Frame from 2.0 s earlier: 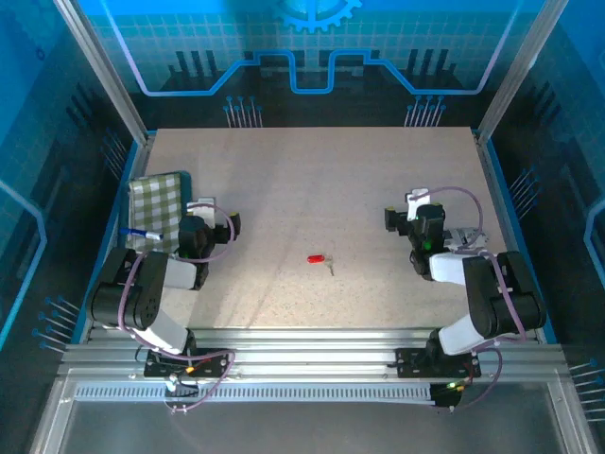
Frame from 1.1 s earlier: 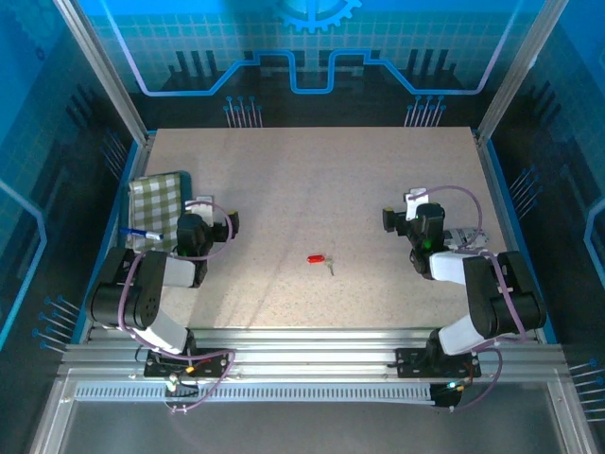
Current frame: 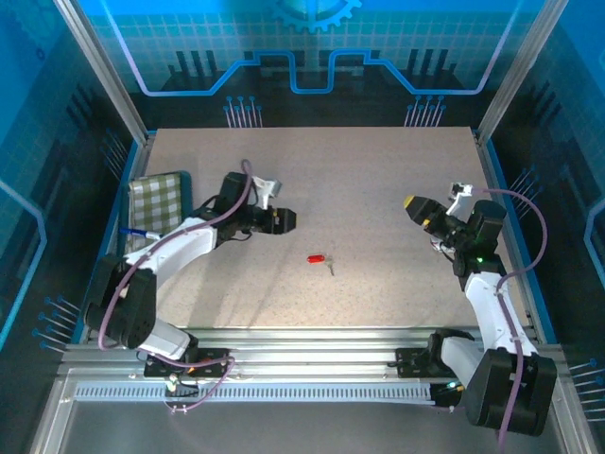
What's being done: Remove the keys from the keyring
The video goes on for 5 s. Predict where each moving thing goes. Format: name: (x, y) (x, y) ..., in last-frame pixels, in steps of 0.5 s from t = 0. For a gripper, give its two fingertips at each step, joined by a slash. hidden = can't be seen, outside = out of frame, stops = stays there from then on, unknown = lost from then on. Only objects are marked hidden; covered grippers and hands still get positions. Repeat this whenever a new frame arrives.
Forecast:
robot's left gripper: (282, 219)/(296, 220) (318, 246)/(330, 254) (322, 255)/(333, 263) (323, 256)/(333, 264) (322, 253)/(333, 261) (324, 249)/(334, 258) (325, 250)/(334, 258) (323, 250)/(333, 259) (321, 254)/(329, 261) (321, 256)/(323, 258) (317, 254)/(322, 258)
robot's right gripper: (407, 199)/(416, 205) (385, 216)/(395, 220) stops

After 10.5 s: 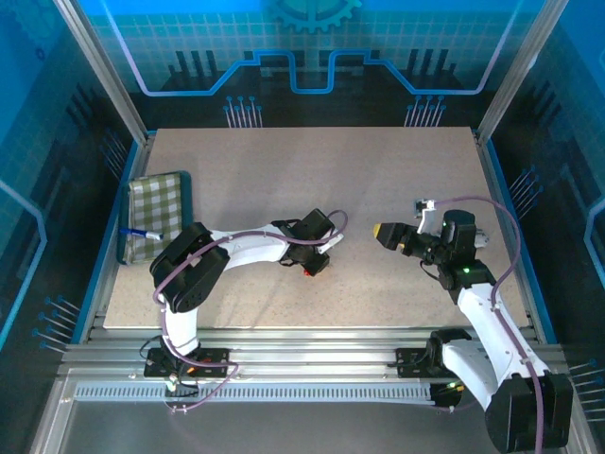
keys on keyring with red tag: (317, 268) (320, 263) (327, 232) (328, 216) (330, 212) (331, 213) (333, 214) (334, 216) stops
robot's left gripper: (317, 260)/(321, 264) (319, 257)/(319, 257) (332, 229)/(332, 229) (328, 207)/(328, 207) (328, 206)/(328, 206) (330, 205)/(330, 205) (331, 207)/(331, 207) (332, 208)/(332, 208) (330, 206)/(330, 206) (334, 208)/(334, 208) (335, 210)/(335, 210)
robot's right gripper: (376, 227)/(389, 230) (376, 229)/(389, 231) (364, 234)/(376, 231) (354, 212)/(363, 203) (341, 208)/(346, 198) (339, 206)/(343, 198) (337, 205)/(342, 195) (336, 207)/(339, 199) (351, 195)/(350, 184) (345, 210)/(340, 197) (341, 212)/(338, 204)

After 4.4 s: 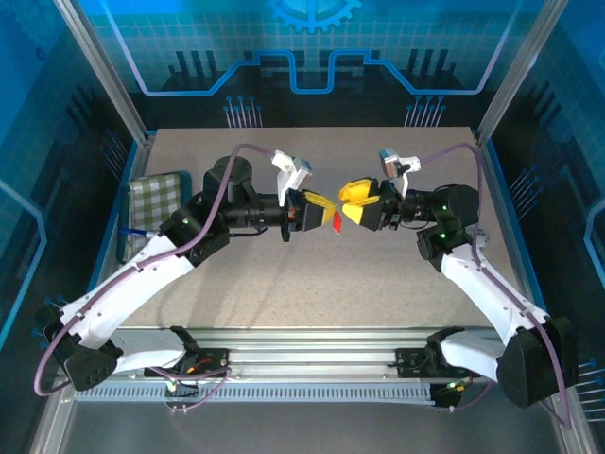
keys on keyring with red tag: (337, 218) (337, 216) (337, 218) (332, 258) (326, 299) (314, 299) (302, 299) (300, 299) (300, 299) (305, 267) (312, 227)
robot's left gripper: (334, 208)/(334, 208) (335, 209)/(335, 209) (335, 210)/(335, 210) (335, 209)/(335, 209) (334, 202)/(338, 209) (304, 204)/(318, 213) (276, 263)/(295, 261) (279, 292)/(293, 288) (288, 292)/(295, 290) (303, 287)/(303, 287) (318, 210)/(318, 210)
robot's right gripper: (345, 207)/(341, 195) (341, 212)/(338, 204) (342, 211)/(340, 205) (341, 208)/(340, 206) (342, 204)/(341, 202) (342, 210)/(349, 201) (338, 239)/(349, 233) (339, 242)/(350, 236) (339, 243)/(350, 237) (339, 244)/(350, 239) (355, 205)/(367, 201)

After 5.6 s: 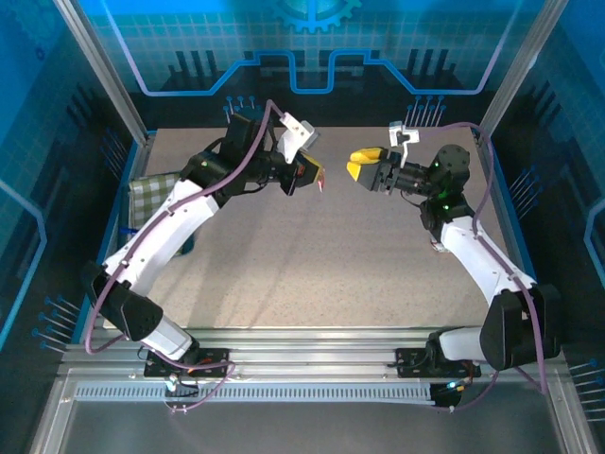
robot's right gripper: (349, 165)/(352, 158) (335, 176)/(336, 167) (335, 174)/(334, 165) (333, 176)/(332, 168) (334, 172)/(333, 170) (334, 172)/(334, 172) (333, 172)/(333, 172) (333, 170)/(333, 170) (332, 171)/(332, 171) (331, 174)/(331, 174) (331, 178)/(331, 170)

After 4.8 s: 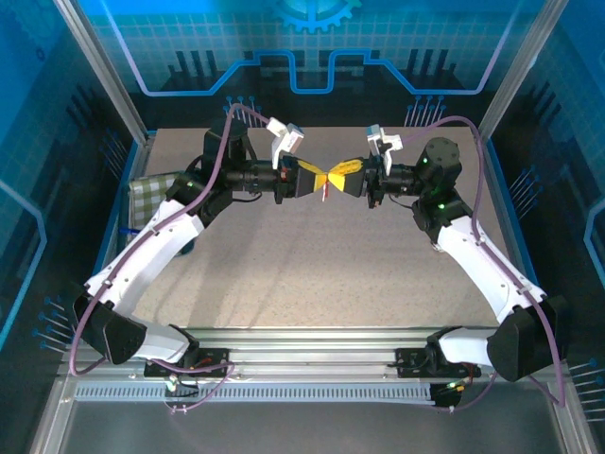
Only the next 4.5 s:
keys on keyring with red tag: (326, 187) (327, 180) (327, 176) (325, 178) (325, 178) (327, 178) (329, 177) (331, 176) (332, 174) (331, 170)
robot's left gripper: (325, 177)/(325, 178) (325, 173)/(325, 173) (322, 165)/(322, 165) (322, 168)/(322, 168) (322, 169)/(322, 169) (324, 167)/(324, 167) stops
robot's right gripper: (330, 176)/(330, 176) (334, 185)/(336, 173) (331, 204)/(333, 202) (324, 195)/(326, 192) (330, 186)/(333, 184) (323, 194)/(327, 190) (330, 186)/(333, 183) (335, 176)/(340, 173) (335, 170)/(336, 169) (331, 167)/(332, 165)

